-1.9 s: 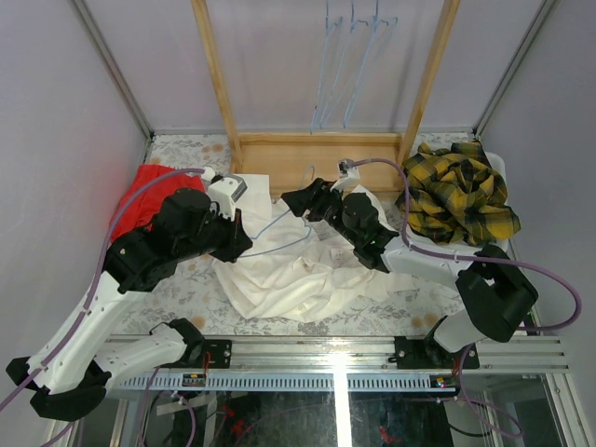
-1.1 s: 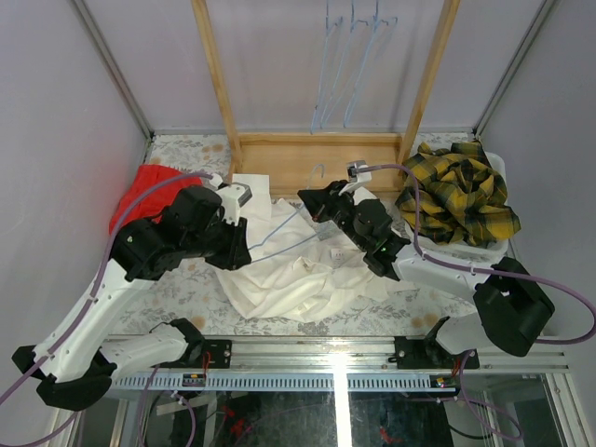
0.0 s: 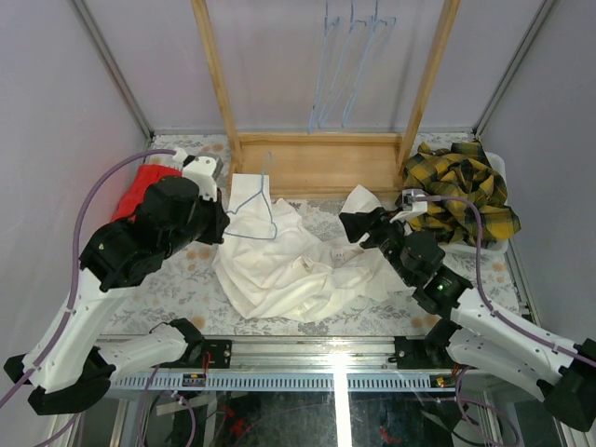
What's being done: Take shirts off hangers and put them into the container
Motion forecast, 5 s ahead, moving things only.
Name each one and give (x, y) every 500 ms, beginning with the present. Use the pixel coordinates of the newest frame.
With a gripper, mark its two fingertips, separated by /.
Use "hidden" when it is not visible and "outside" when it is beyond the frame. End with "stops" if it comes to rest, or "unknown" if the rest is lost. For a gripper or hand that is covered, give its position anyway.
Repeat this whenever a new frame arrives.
light blue wire hanger: (255, 210) (252, 191) (253, 137) (260, 92) (271, 61) (279, 52) (282, 56) stops
white shirt: (304, 258) (304, 258) (304, 258) (304, 258) (304, 258) (304, 258) (304, 258) (304, 258) (307, 260) (312, 257) (316, 256)
robot's left gripper: (227, 218)/(227, 218) (225, 194)/(225, 194) (222, 157)/(222, 157) (223, 99)/(223, 99) (241, 58)/(241, 58) (225, 101)/(264, 105) (214, 191)/(250, 191) (205, 228)/(240, 225) (199, 234)/(234, 231) stops
robot's right gripper: (341, 213)/(356, 212) (354, 220)/(369, 221) (356, 225)/(372, 226) (358, 229)/(373, 230) (362, 229)/(377, 231) (360, 234)/(375, 235) (346, 242)/(369, 243) (313, 255)/(343, 250) (304, 290)/(331, 280) (330, 280)/(330, 280) (356, 248)/(360, 249)

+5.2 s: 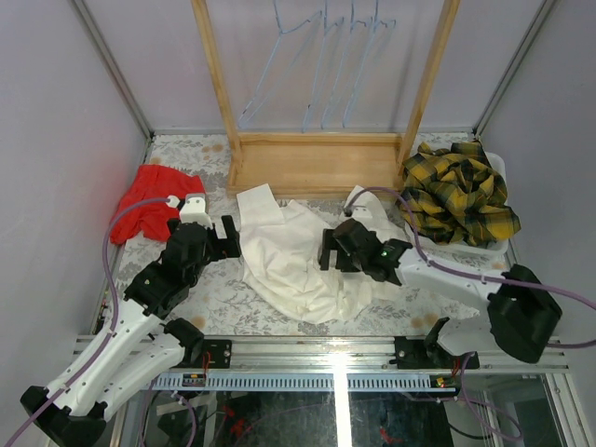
white shirt: (317, 258) (318, 260) (328, 247) (340, 237) (336, 259) (335, 261) (337, 255) (376, 219) (446, 166) (466, 167) (454, 192)
robot's right gripper: (322, 261)/(352, 261) (314, 273)/(342, 266) (329, 263)/(329, 263) (338, 220)/(339, 220) (339, 253)/(370, 246) (325, 265)/(353, 257) (348, 265)/(349, 264) (391, 205)/(394, 205) (465, 148)/(469, 149) (512, 129)/(515, 130) (450, 191)/(470, 199)

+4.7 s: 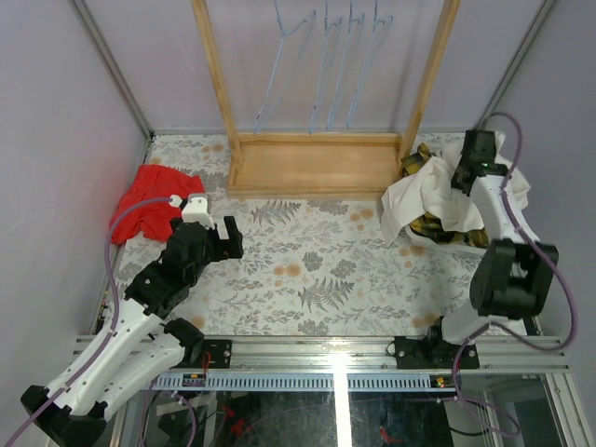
white shirt: (454, 190) (453, 194) (455, 193) (461, 192) (467, 190) (463, 191) (472, 188) (473, 191) (468, 189) (469, 190) (474, 192)
robot's right gripper: (464, 187)/(467, 188) (454, 165)/(487, 176) (426, 168)/(459, 177) (374, 226)/(405, 226) (386, 224)/(403, 227) (408, 202)/(408, 202) (466, 178)/(466, 178) (457, 208)/(460, 210) (463, 168)/(490, 182) (423, 169)/(439, 174) (426, 201)/(446, 208)

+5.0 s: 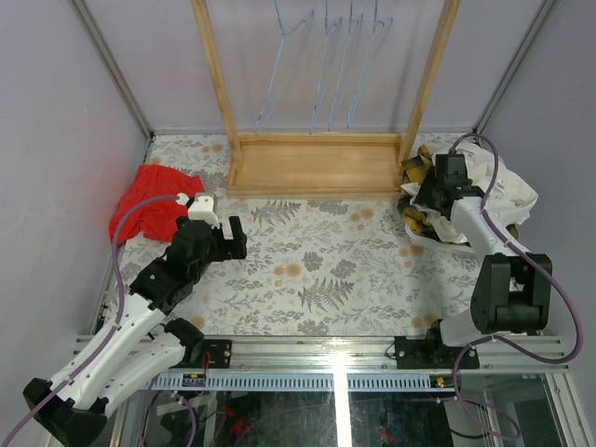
white shirt: (475, 192) (471, 193) (469, 193) (468, 193) (468, 193) (468, 193) (469, 193) (475, 191) (468, 190) (461, 189) (455, 188)
robot's left gripper: (210, 235)/(244, 235) (212, 236)/(246, 237) (208, 225)/(241, 219) (161, 195)/(193, 178) (125, 187)/(160, 165) (118, 189)/(154, 168) (125, 197)/(162, 178) (132, 203)/(168, 185) (142, 204)/(178, 188) (152, 209)/(187, 193) (158, 212)/(193, 197)
robot's right gripper: (426, 200)/(447, 208) (426, 188)/(458, 198) (420, 185)/(455, 189) (432, 173)/(471, 175) (445, 172)/(487, 170) (438, 173)/(479, 170) (438, 176)/(476, 184) (450, 199)/(478, 208) (445, 189)/(465, 196) (497, 157)/(532, 175) (479, 195)/(482, 198)

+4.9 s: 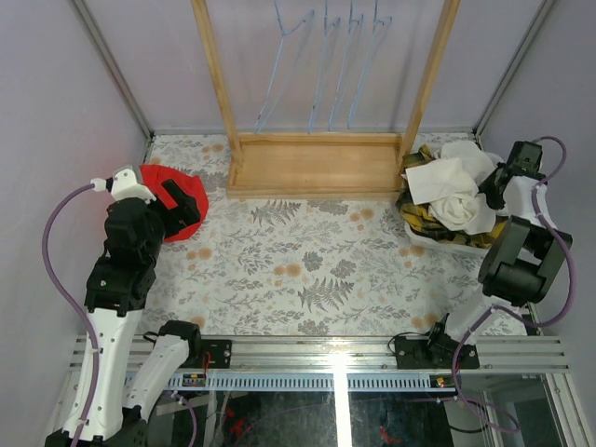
white shirt: (458, 188) (431, 184) (427, 185) (436, 182) (440, 182) stops
robot's left gripper: (157, 212)/(192, 197) (165, 212)/(199, 198) (166, 216)/(200, 203) (169, 221)/(202, 208) stops
robot's right gripper: (476, 197)/(482, 201) (460, 180)/(464, 182) (453, 184)/(477, 197) (418, 168)/(448, 176) (350, 215)/(379, 214) (349, 218)/(371, 216) (361, 215)/(361, 215) (357, 215)/(383, 214) (365, 224)/(365, 224) (393, 163)/(393, 163) (490, 161)/(495, 163)

